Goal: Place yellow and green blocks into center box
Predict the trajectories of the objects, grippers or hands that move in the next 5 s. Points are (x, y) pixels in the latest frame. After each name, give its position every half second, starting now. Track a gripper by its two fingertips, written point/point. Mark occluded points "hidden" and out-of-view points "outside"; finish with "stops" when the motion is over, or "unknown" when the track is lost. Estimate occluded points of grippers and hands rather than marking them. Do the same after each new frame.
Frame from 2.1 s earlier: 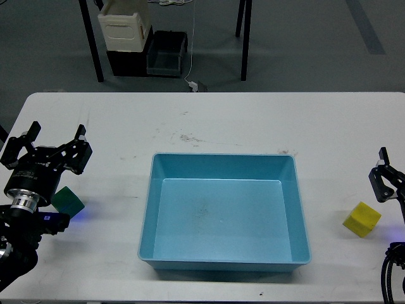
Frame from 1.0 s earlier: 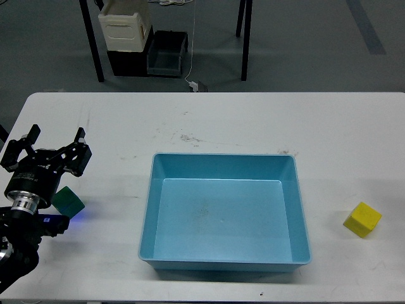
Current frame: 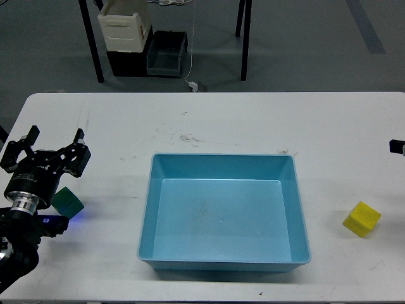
yellow block: (362, 220) (362, 220) (362, 220) (362, 220) (362, 220) (362, 220) (360, 212) (360, 139) (278, 118) (247, 172) (250, 193)
left gripper: (35, 127)/(80, 130) (41, 131)/(85, 133) (41, 131)/(85, 134) (38, 132)/(83, 134) (37, 133)/(81, 135) (35, 134)/(80, 136) (37, 136)/(81, 137) (36, 136)/(80, 137) (34, 135)/(79, 136) (31, 132)/(76, 133) (29, 132)/(74, 132)
right gripper: (391, 146)/(404, 127) (392, 212)/(404, 184) (369, 212)/(393, 186) (357, 222)/(378, 193) (355, 228)/(374, 200) (352, 234)/(371, 207) (352, 219)/(369, 201) (350, 147)/(369, 127) (270, 130)/(286, 102) (241, 183)/(251, 157) (244, 203)/(253, 178)

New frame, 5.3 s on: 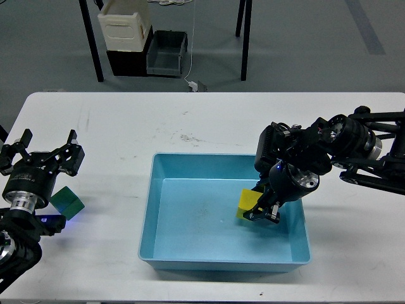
yellow block: (251, 205) (246, 211) (245, 216) (244, 220) stops
left gripper: (28, 131)/(73, 132) (19, 115)/(51, 118) (7, 93)/(21, 99) outside outside (41, 53)/(68, 63) (61, 123)/(84, 150) (58, 164)/(79, 194) (61, 176)/(81, 204) (62, 182)/(80, 206) (62, 186)/(78, 207)
right gripper: (246, 215)/(254, 191) (225, 162)/(239, 144) (203, 86)/(222, 78) (211, 14)/(236, 16) (281, 33)/(310, 3) (345, 74)/(388, 61) (372, 100)/(404, 95) (375, 108)/(404, 104) (376, 108)/(404, 105) (377, 108)/(404, 104) (379, 107)/(404, 103)

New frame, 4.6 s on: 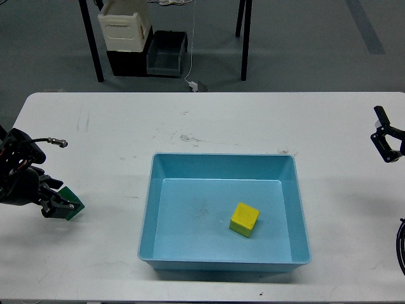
green block: (66, 203) (67, 204) (71, 185) (102, 164) (166, 185) (210, 205) (205, 203) (200, 201) stops
left gripper: (61, 184)/(78, 206) (64, 188)/(78, 207) (69, 173)/(81, 188) (101, 152)/(112, 167) (168, 171)/(175, 191) (215, 190)/(218, 216) (210, 189)/(213, 214) (205, 188)/(208, 212) (203, 181)/(209, 207) (203, 143)/(216, 173) (181, 61)/(200, 63)
right gripper: (378, 108)/(404, 104) (379, 107)/(404, 103) (380, 107)/(404, 103) (381, 107)/(404, 103) (381, 107)/(404, 103) (382, 106)/(404, 103) (379, 107)/(404, 103) (377, 107)/(404, 104) (375, 107)/(404, 103) (371, 101)/(404, 97) (364, 80)/(404, 78)

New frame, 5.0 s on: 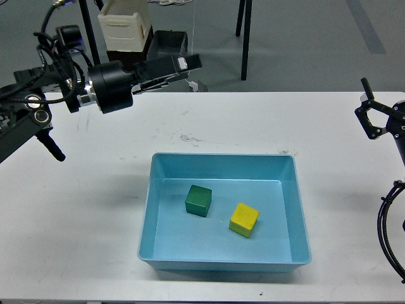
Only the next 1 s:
left gripper: (180, 59)/(199, 61) (34, 1)/(89, 32) (21, 82)/(72, 95)
right gripper: (364, 80)/(404, 77) (367, 92)/(404, 92) (370, 130)/(404, 130)

